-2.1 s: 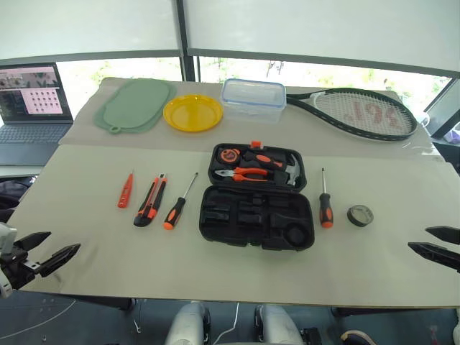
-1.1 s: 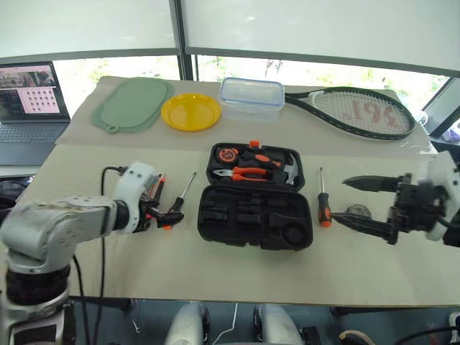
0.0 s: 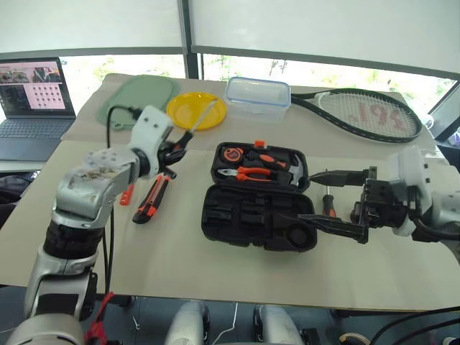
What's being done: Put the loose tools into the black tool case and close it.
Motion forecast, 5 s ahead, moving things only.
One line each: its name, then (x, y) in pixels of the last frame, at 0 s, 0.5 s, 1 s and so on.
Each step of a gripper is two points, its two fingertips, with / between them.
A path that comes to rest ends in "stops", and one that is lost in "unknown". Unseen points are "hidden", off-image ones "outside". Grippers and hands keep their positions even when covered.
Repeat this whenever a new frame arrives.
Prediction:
black and orange screwdriver: (188, 135) (249, 185) (251, 195) (247, 193) (247, 193) (247, 194) (245, 194) stops
black and orange screwdriver: (326, 203) (326, 203) (326, 203) (326, 203) (326, 203) (326, 203) (326, 203) (326, 203) (322, 203) (303, 186) (281, 184)
left gripper: (180, 148)/(186, 151) (231, 182)/(232, 187) (237, 189)/(236, 195) (238, 187)/(235, 193) (241, 188)/(238, 194) (243, 189)/(243, 196) (237, 180)/(241, 201) (231, 172)/(239, 205) (228, 172)/(236, 206) (211, 182)/(217, 217) (200, 187)/(205, 222)
right gripper: (308, 178)/(298, 216) (310, 184)/(297, 217) (314, 182)/(299, 215) (313, 180)/(298, 213) (317, 178)/(301, 209) (327, 179)/(307, 206) (338, 198)/(314, 213) (343, 213)/(316, 219) (332, 213)/(315, 216) (317, 192)/(308, 200) (296, 186)/(292, 196)

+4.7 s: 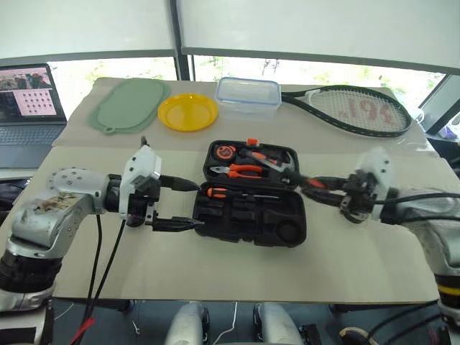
black and orange screwdriver: (292, 175) (273, 189) (264, 200) (266, 203) stops
left gripper: (201, 188)/(205, 224) (200, 186)/(205, 221) (199, 183)/(206, 218) (200, 181)/(206, 216) (200, 179)/(207, 214) (201, 179)/(207, 213) (198, 177)/(206, 211) (130, 199)/(151, 219) (98, 203)/(119, 213) (121, 184)/(128, 190) (122, 183)/(129, 187)
right gripper: (308, 180)/(301, 190) (289, 190)/(285, 201) (277, 195)/(276, 207) (272, 194)/(267, 206) (268, 193)/(259, 204) (259, 198)/(256, 202) (256, 199)/(255, 203) (265, 185)/(263, 209) (268, 180)/(266, 219) (263, 188)/(260, 229) (263, 191)/(260, 232)

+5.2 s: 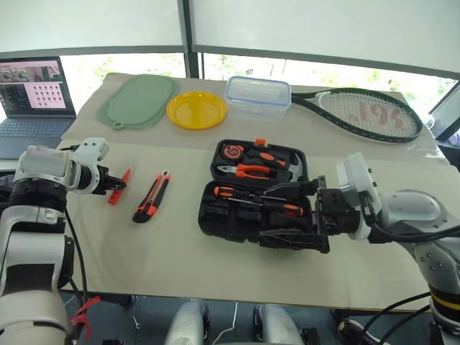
orange voltage tester pen: (119, 187) (170, 163) (220, 204) (231, 206) (232, 206) (232, 206) (232, 206) (232, 207) (232, 207) (228, 207) (235, 206)
left gripper: (121, 182)/(126, 185) (170, 157)/(175, 165) (218, 200)/(217, 207) (229, 202)/(227, 208) (229, 203)/(227, 210) (232, 202)/(231, 208) (236, 200)/(236, 205) (241, 201)/(240, 206) (240, 203)/(239, 208) (159, 192)/(173, 204) (121, 196)/(145, 205)
right gripper: (263, 193)/(259, 234) (281, 193)/(274, 227) (293, 197)/(280, 230) (293, 195)/(278, 227) (293, 195)/(277, 226) (293, 193)/(277, 224) (293, 190)/(277, 221) (289, 193)/(275, 224) (287, 194)/(273, 224) (274, 190)/(263, 224) (263, 190)/(257, 224)

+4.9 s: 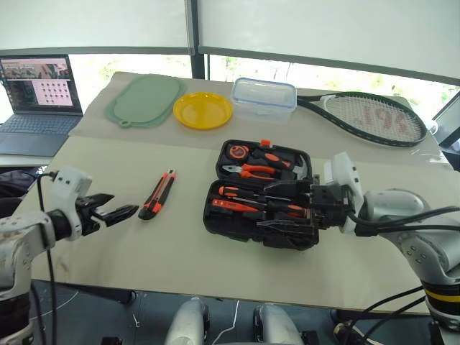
orange and black utility knife: (157, 196) (150, 198) (167, 180) (204, 202) (241, 224) (241, 227) (241, 227) (244, 227) (242, 226) stops
left gripper: (114, 196)/(139, 206) (149, 197)/(170, 202) (164, 178)/(177, 184) (201, 196)/(205, 207) (237, 214)/(233, 231) (236, 201)/(232, 225) (233, 215)/(231, 221) (238, 215)/(236, 221) (241, 209)/(241, 216) (221, 178)/(224, 202) (221, 175)/(224, 210)
right gripper: (263, 190)/(257, 224) (264, 192)/(257, 227) (270, 193)/(261, 226) (281, 199)/(268, 231) (292, 205)/(275, 235) (291, 204)/(275, 234) (289, 205)/(273, 236) (290, 207)/(274, 238) (297, 208)/(282, 238) (385, 231)/(362, 251) (394, 218)/(370, 235)

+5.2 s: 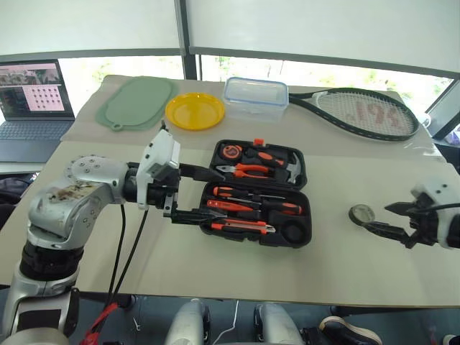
black tool case: (254, 195) (254, 195) (254, 195) (254, 195) (254, 195) (254, 195) (254, 195) (254, 205) (252, 229) stops
black and orange screwdriver: (242, 194) (242, 194) (242, 194) (242, 194) (242, 194) (242, 194) (242, 194) (241, 204) (236, 229) stops
black and orange screwdriver: (268, 206) (268, 206) (268, 206) (268, 206) (268, 206) (268, 206) (268, 206) (268, 215) (267, 239) stops
orange voltage tester pen: (231, 206) (231, 206) (231, 206) (231, 206) (231, 206) (231, 206) (231, 206) (229, 218) (224, 247) stops
orange and black utility knife: (239, 226) (239, 226) (239, 226) (239, 226) (239, 226) (239, 226) (239, 226) (238, 238) (236, 270) stops
roll of black tape: (362, 216) (360, 216) (344, 217) (294, 219) (299, 227) (296, 229) (294, 231) (295, 242) (299, 270) stops
left gripper: (225, 178)/(227, 216) (224, 176)/(227, 215) (225, 177)/(228, 216) (224, 183)/(226, 221) (219, 183)/(222, 218) (204, 186)/(206, 205) (190, 190)/(190, 193) (197, 209)/(197, 212) (190, 242)/(190, 246) (193, 209)/(193, 213) (197, 188)/(197, 192)
right gripper: (384, 208)/(362, 225) (362, 215)/(346, 226) (339, 216)/(331, 221) (288, 222)/(280, 229) (296, 226)/(290, 233) (308, 216)/(305, 220) (319, 206)/(320, 208) (310, 215)/(311, 219) (313, 245)/(314, 249) (316, 209)/(310, 214) (309, 190)/(302, 196)

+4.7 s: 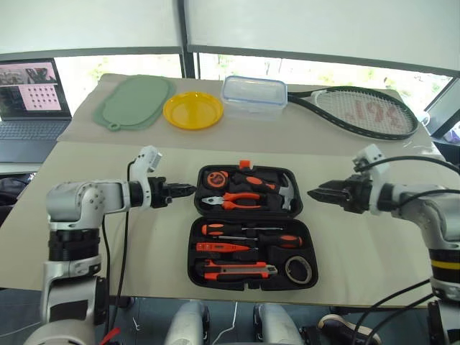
black tool case: (252, 229) (252, 228) (250, 207) (251, 197) (249, 209) (246, 227) (243, 235) (243, 231) (243, 227) (242, 224) (240, 222)
black and orange screwdriver: (236, 229) (236, 229) (235, 214) (235, 209) (232, 213) hidden hidden hidden hidden hidden hidden
black and orange screwdriver: (267, 239) (267, 239) (266, 225) (264, 220) (262, 225) hidden hidden hidden hidden hidden hidden
orange voltage tester pen: (224, 247) (224, 247) (224, 232) (223, 225) (219, 228) hidden hidden hidden hidden hidden hidden
orange and black utility knife: (236, 270) (236, 270) (235, 254) (234, 246) (227, 249) hidden hidden hidden hidden hidden hidden
roll of black tape: (299, 270) (299, 270) (295, 253) (293, 246) (287, 255) hidden hidden hidden hidden hidden hidden
left gripper: (196, 187)/(195, 190) (198, 189)/(198, 193) (197, 175)/(197, 179) (196, 170)/(197, 173) (189, 176)/(193, 184) (139, 190)/(158, 202) (167, 186)/(178, 193) (206, 194)/(205, 198) (214, 206)/(212, 210) (222, 209)/(221, 213) (231, 212)/(230, 216)
right gripper: (318, 186)/(307, 193) (302, 193)/(299, 198) (298, 181)/(298, 185) (302, 179)/(300, 183) (307, 197)/(301, 203) (322, 237)/(315, 260) (305, 265)/(302, 279) (291, 253)/(291, 256) (289, 243)/(289, 246) (283, 248)/(283, 251) (277, 252)/(277, 255)

